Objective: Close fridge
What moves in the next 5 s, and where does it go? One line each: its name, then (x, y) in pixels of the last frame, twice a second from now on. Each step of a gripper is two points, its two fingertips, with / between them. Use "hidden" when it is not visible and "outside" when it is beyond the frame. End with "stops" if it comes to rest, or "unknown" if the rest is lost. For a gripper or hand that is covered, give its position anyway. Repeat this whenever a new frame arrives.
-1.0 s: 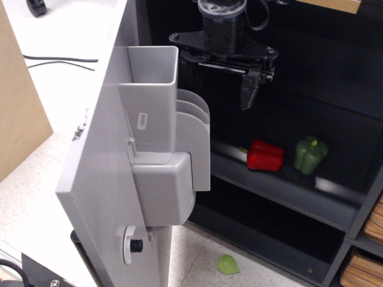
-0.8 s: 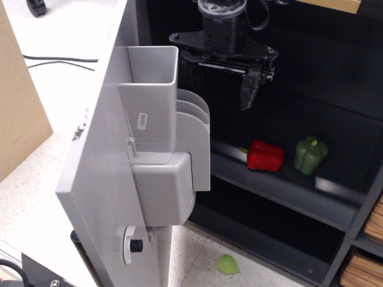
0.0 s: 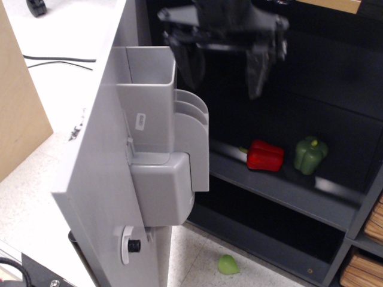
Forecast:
gray fridge door: (131, 157) (135, 157) (138, 157) (153, 155) (190, 152) (232, 145) (253, 139) (253, 138) (253, 138) (259, 131) (261, 128)
black robot gripper: (194, 89)/(254, 99) (142, 77)/(207, 85) (84, 83)/(151, 91) (105, 117)/(173, 125) (156, 133)/(229, 142) (238, 86)/(315, 84) (229, 48)/(311, 39) (235, 106)/(304, 106) (241, 163)/(296, 172) (267, 149)/(320, 156) (277, 136)/(327, 142)

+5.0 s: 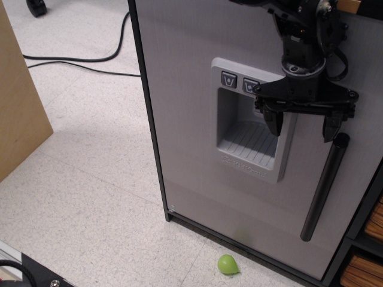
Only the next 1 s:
black robot gripper: (277, 136)/(327, 142) (261, 141)/(313, 149) (235, 146)/(289, 160)

